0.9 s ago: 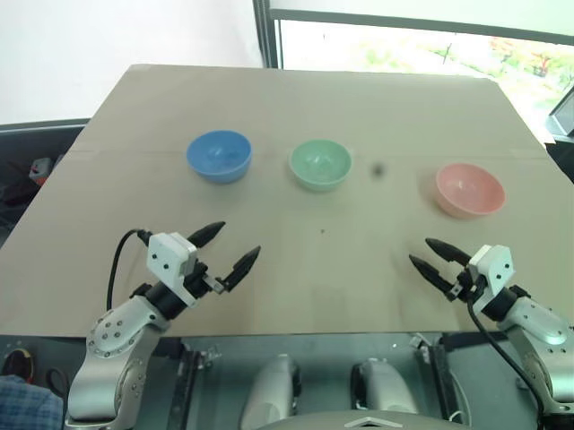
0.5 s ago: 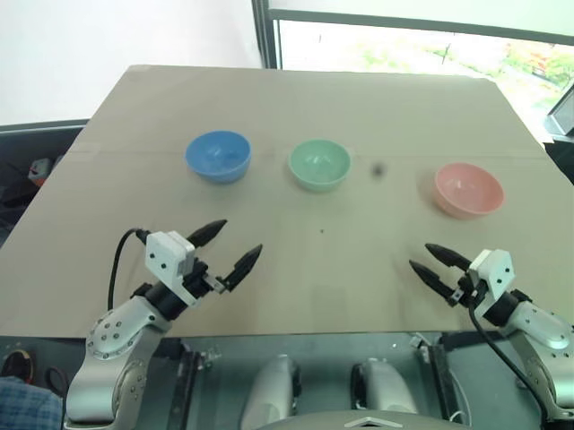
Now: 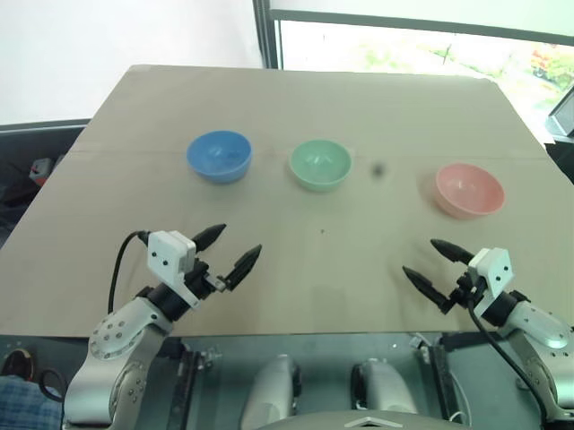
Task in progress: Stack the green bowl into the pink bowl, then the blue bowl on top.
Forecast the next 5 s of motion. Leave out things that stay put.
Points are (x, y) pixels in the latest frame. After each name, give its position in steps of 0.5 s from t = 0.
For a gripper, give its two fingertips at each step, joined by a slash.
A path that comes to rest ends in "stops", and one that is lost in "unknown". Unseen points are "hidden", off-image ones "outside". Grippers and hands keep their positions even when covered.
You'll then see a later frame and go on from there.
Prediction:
pink bowl: (469, 191) (469, 191) (469, 191) (470, 185) (447, 181) (331, 220) (317, 226) (315, 225) (310, 225) (310, 223) (309, 215)
blue bowl: (218, 157) (218, 157) (218, 157) (218, 157) (218, 157) (218, 157) (218, 157) (218, 157) (213, 157) (208, 157) (206, 158)
left gripper: (226, 224)/(262, 245) (243, 209)/(274, 233) (265, 184)/(292, 219) (268, 192)/(294, 227) (264, 199)/(291, 233) (229, 205)/(257, 235) (231, 205)/(259, 236) (237, 198)/(265, 229) (243, 189)/(272, 218) (191, 182)/(229, 204) (162, 182)/(207, 201)
right gripper: (430, 240)/(402, 266) (444, 205)/(414, 234) (466, 186)/(439, 211) (452, 201)/(440, 211) (430, 198)/(420, 211) (320, 247)/(320, 262) (309, 241)/(309, 275) (338, 188)/(323, 233) (398, 144)/(370, 176) (338, 160)/(319, 184) (301, 175)/(292, 188)

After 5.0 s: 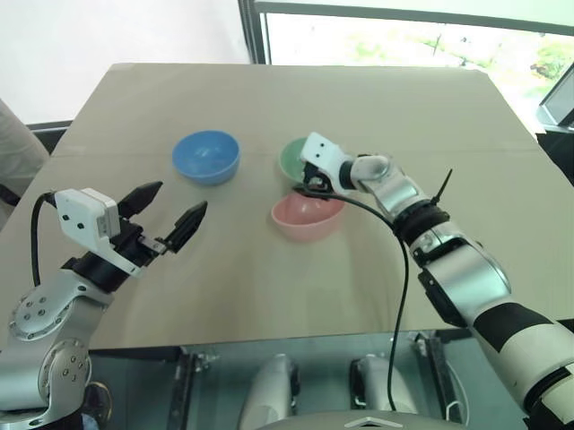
pink bowl: (309, 215) (316, 219) (314, 227) (317, 227) (318, 227) (325, 227) stops
green bowl: (310, 163) (317, 158) (321, 132) (315, 192) (319, 222) (325, 222) stops
blue bowl: (206, 158) (201, 159) (206, 158) (206, 158) (212, 157) (218, 155) (218, 155) (218, 155) (232, 150) (285, 145) (302, 176)
left gripper: (162, 182)/(207, 201) (159, 181)/(204, 201) (188, 175)/(229, 199) (225, 163)/(257, 190) (224, 160)/(255, 188) (218, 142)/(252, 168) (225, 152)/(259, 173) (230, 160)/(261, 180) (251, 162)/(262, 169) (294, 158)/(304, 168) (290, 166)/(302, 188)
right gripper: (301, 175)/(292, 188) (300, 174)/(295, 181) (306, 159)/(301, 169) (302, 221)/(300, 234) (308, 187)/(300, 229) (440, 161)/(418, 193) (476, 156)/(453, 194) (463, 178)/(446, 222) (460, 177)/(444, 223) (458, 178)/(441, 223) (458, 185)/(441, 227)

